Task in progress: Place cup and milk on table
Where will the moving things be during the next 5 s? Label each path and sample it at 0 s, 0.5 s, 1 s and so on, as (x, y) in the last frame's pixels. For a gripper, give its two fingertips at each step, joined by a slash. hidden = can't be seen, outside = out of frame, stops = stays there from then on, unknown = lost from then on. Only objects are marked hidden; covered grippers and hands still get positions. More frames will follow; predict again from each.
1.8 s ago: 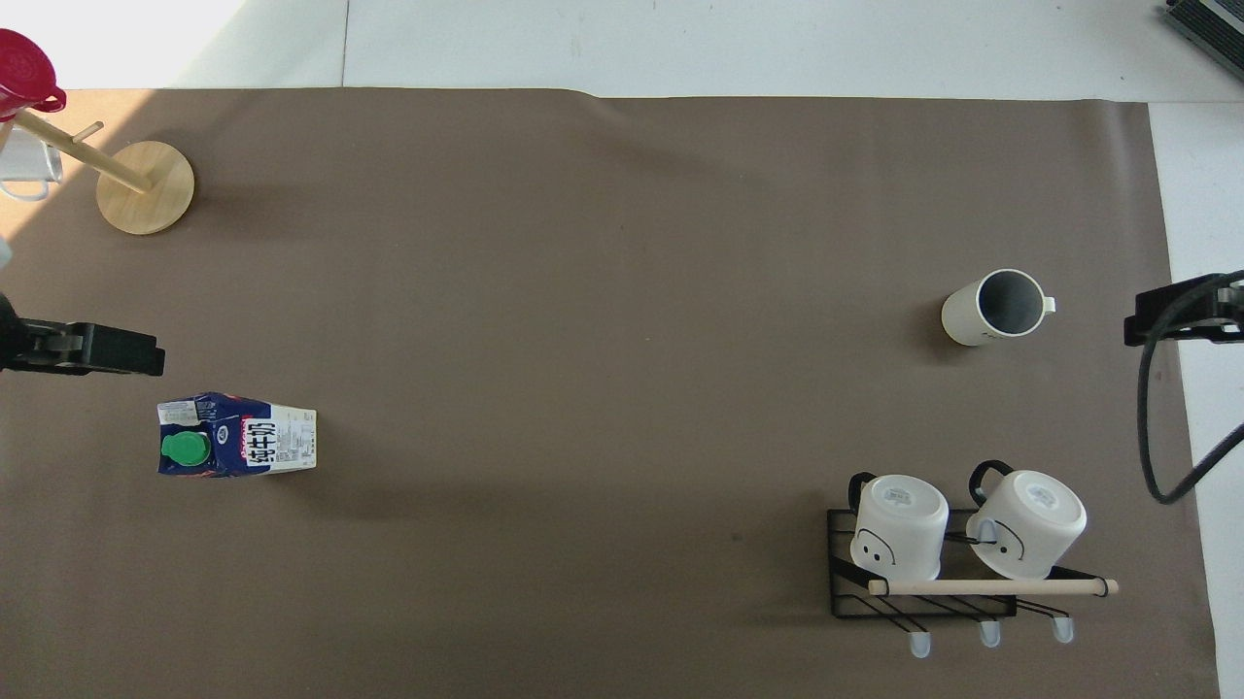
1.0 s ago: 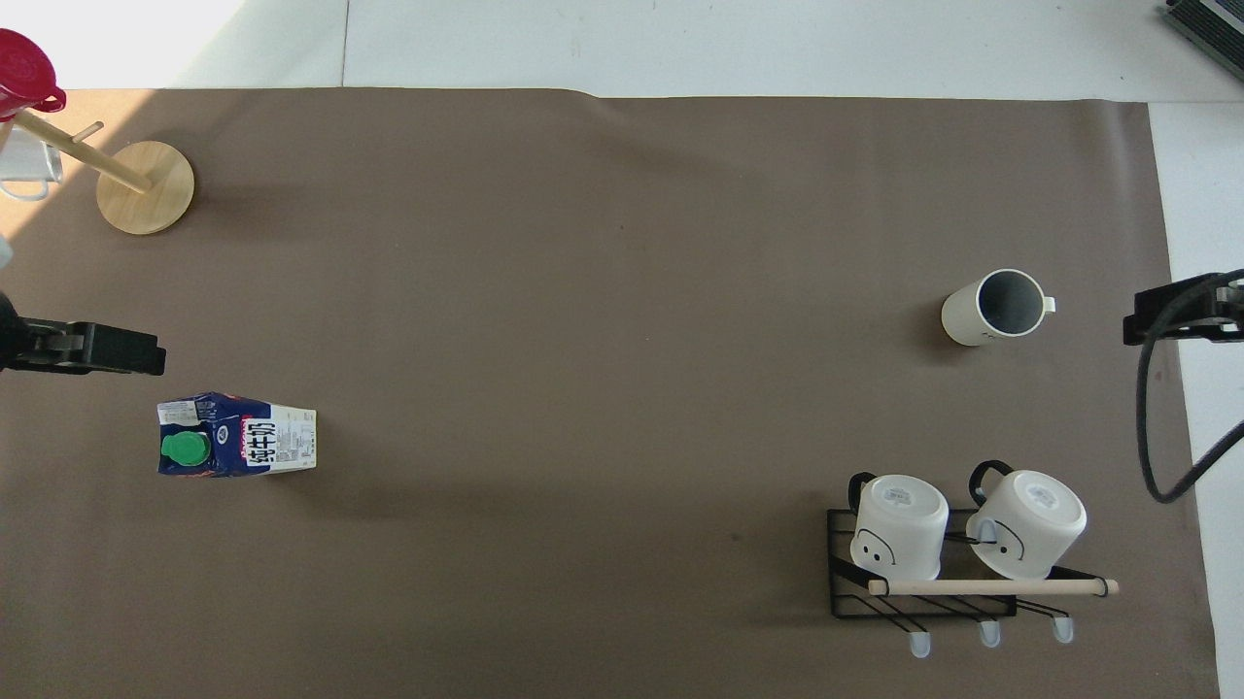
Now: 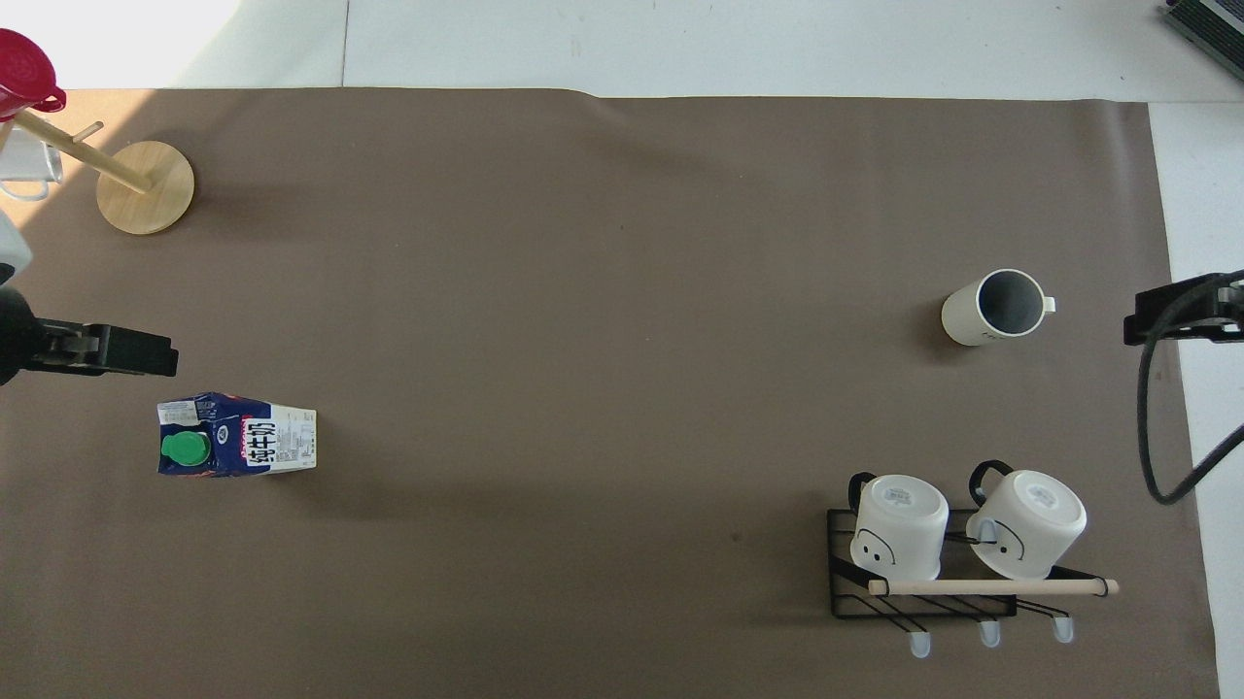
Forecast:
robot's right gripper: outside/(1137, 331) outside/(1137, 331) outside/(1137, 331) outside/(1137, 329) outside/(1138, 323) outside/(1138, 322) outside/(1140, 303) outside/(1133, 285) (1196, 254)/(1089, 243) (1124, 228)/(1031, 218) (1072, 219)/(988, 210)

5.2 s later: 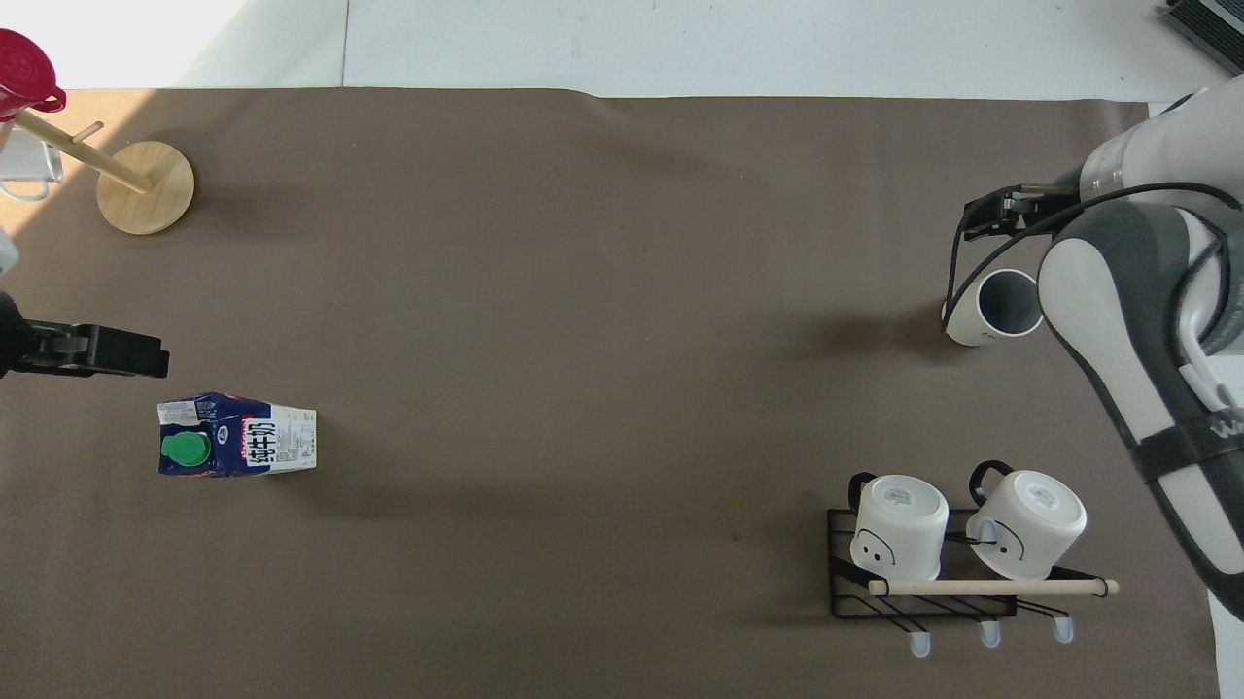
white cup with dark interior: (995, 307) (995, 307) (995, 307) (995, 307) (995, 303) (974, 287) (895, 273) (776, 309) hidden hidden hidden
robot's left gripper: (155, 362)/(46, 360) (155, 362)/(45, 360) (155, 362)/(45, 360) (155, 362)/(45, 360) (155, 362)/(45, 360) (155, 362)/(45, 360) (155, 363)/(45, 360) (153, 367)/(43, 365) (153, 373)/(44, 371) (144, 379)/(34, 379) (156, 395)/(50, 395)
robot's right gripper: (1054, 239)/(973, 231) (1018, 284)/(943, 278) (1015, 301)/(943, 298) (1002, 304)/(936, 302) (972, 305)/(957, 305) (956, 277)/(953, 277) (870, 270)/(866, 270) (748, 307)/(744, 307) (666, 343)/(662, 343) (652, 366)/(648, 366) (624, 371)/(620, 371)

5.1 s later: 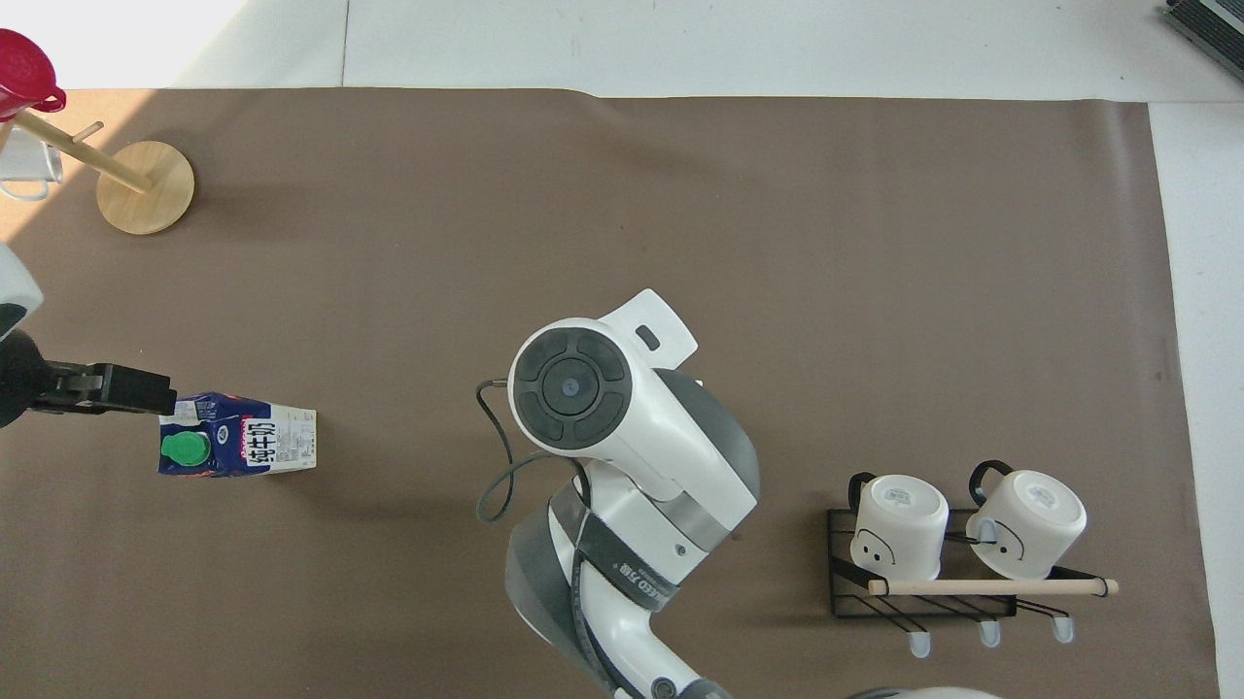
blue milk carton with green cap: (237, 435) (237, 435) (237, 435) (237, 435) (237, 435) (239, 433) (269, 424) (365, 420) (463, 410) (502, 406) (509, 406)
robot's left gripper: (163, 401)/(58, 401) (188, 421)/(90, 421) (220, 445)/(127, 444) (236, 443)/(148, 443) (244, 437)/(163, 436) (231, 433)/(183, 430) (242, 419)/(197, 418) (355, 415)/(310, 418) (470, 405)/(430, 409) (513, 399)/(473, 404) (531, 380)/(446, 391)
robot's right gripper: (608, 384)/(605, 383) (613, 381)/(609, 380) (631, 393)/(627, 393) (655, 393)/(619, 387) (709, 351)/(631, 330) (841, 296)/(755, 271) (1053, 286)/(949, 268) (1141, 301)/(1030, 282) (1163, 312)/(1049, 296) stops

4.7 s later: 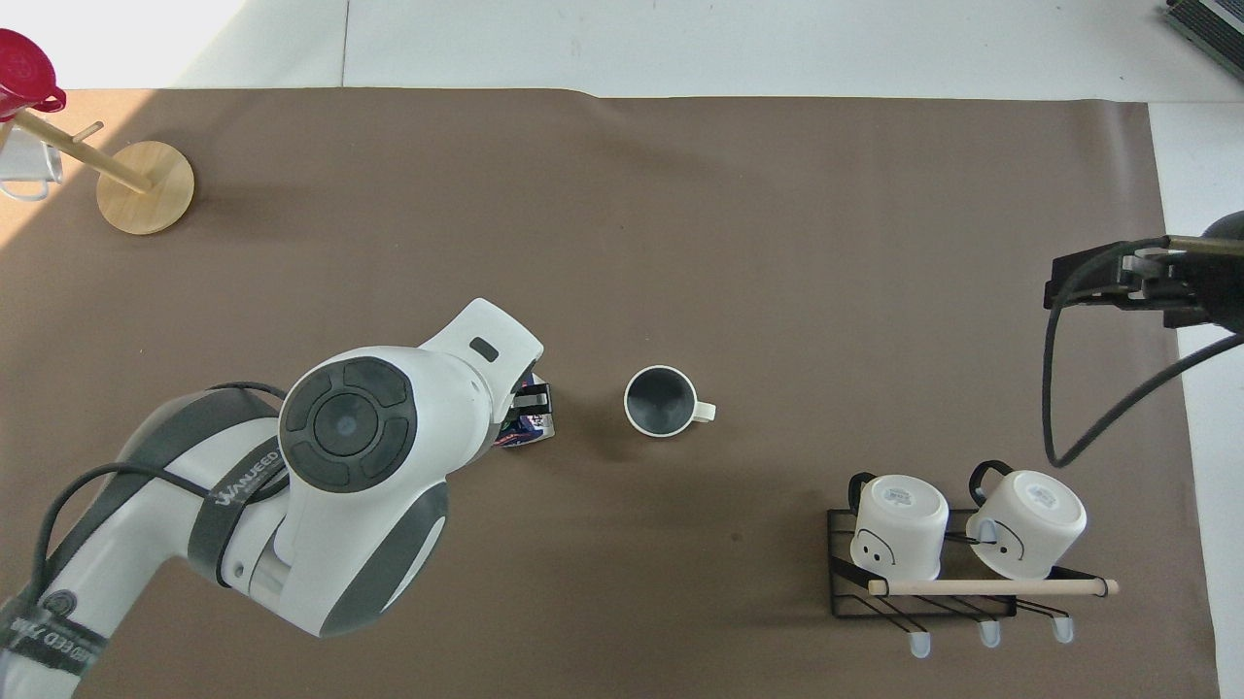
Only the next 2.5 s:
robot's left gripper: (519, 398)/(469, 404) (527, 372)/(440, 385) (410, 350)/(310, 357) (183, 346)/(70, 347) (141, 362)/(28, 361) (131, 360)/(15, 358)

